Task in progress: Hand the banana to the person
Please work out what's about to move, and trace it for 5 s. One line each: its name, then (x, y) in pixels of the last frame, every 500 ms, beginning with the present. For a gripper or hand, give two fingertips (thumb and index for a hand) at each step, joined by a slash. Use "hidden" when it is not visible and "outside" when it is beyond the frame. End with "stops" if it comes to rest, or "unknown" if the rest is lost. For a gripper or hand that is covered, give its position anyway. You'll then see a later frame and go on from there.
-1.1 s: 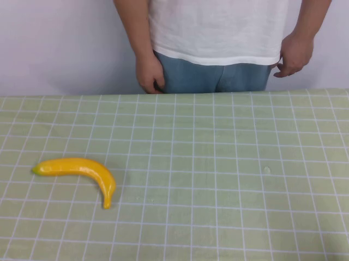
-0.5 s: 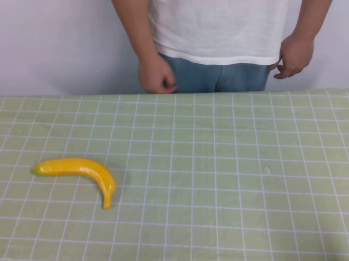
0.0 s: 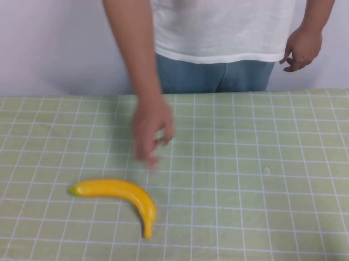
yellow banana: (123, 191) (129, 196) (129, 196) (129, 196) (129, 196) (129, 196) (129, 196) (114, 159) (129, 70) (147, 66) (164, 86)
hand on the left: (166, 141)/(154, 167) (155, 81)/(151, 87) (158, 88)/(157, 93) (171, 86)/(168, 93) (170, 87)/(167, 94) (169, 87)/(165, 94) (170, 87)/(166, 94) (172, 98)/(194, 115) (145, 123)/(188, 154) (144, 123)/(181, 147) (152, 116)/(176, 128)
hand on the right: (280, 63)/(284, 70) (269, 68)/(270, 75) (270, 67)/(274, 75) (272, 67)/(276, 75) (271, 65)/(274, 73) (272, 66)/(275, 74) (271, 65)/(274, 73) (271, 65)/(273, 73) (277, 64)/(281, 71) stops
robot's left gripper: outside outside outside outside (18, 156)/(18, 156) (78, 167)/(89, 185) (114, 183)/(119, 204) (96, 172)/(102, 184) (87, 68)/(101, 78) (160, 116)/(169, 127) (151, 104)/(167, 120)

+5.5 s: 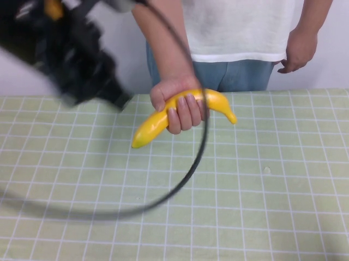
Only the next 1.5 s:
robot's left gripper: (108, 92)/(108, 93) (28, 223)/(29, 223) outside outside

